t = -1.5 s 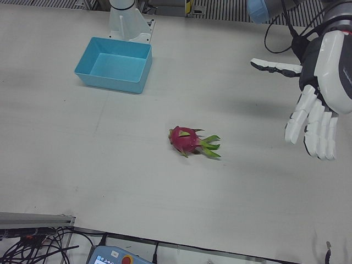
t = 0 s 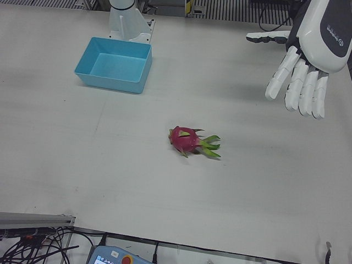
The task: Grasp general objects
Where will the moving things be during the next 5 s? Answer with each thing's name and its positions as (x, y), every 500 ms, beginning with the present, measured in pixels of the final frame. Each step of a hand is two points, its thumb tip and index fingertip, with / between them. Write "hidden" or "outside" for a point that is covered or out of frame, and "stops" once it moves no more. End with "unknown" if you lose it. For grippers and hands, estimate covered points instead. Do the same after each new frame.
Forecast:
five-fingered robot hand: (247, 37)/(269, 97) (254, 30)/(286, 89) (260, 23)/(302, 82) (264, 22)/(309, 81) (244, 28)/(269, 82) (210, 35)/(202, 80) (186, 49)/(159, 89) (177, 72)/(153, 112) (168, 95)/(146, 136) (164, 107)/(144, 149) (166, 111)/(151, 153)

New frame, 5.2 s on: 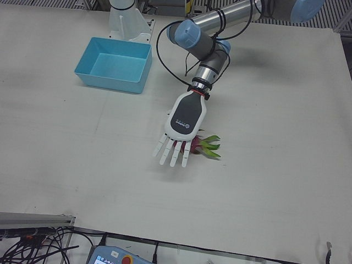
pink dragon fruit: (192, 142) (192, 142) (192, 142) (192, 142) (193, 141) (194, 140) (183, 131) (154, 110) (126, 90) (99, 63) (73, 36)
five-fingered robot hand: (168, 114)/(155, 155) (173, 117)/(160, 158) (177, 120)/(166, 161) (181, 122)/(172, 163) (183, 124)/(176, 159) (184, 125)/(181, 155) (175, 116)/(171, 144) (148, 93)/(141, 123) (122, 69)/(112, 103) (93, 42)/(80, 71) (64, 14)/(48, 37)

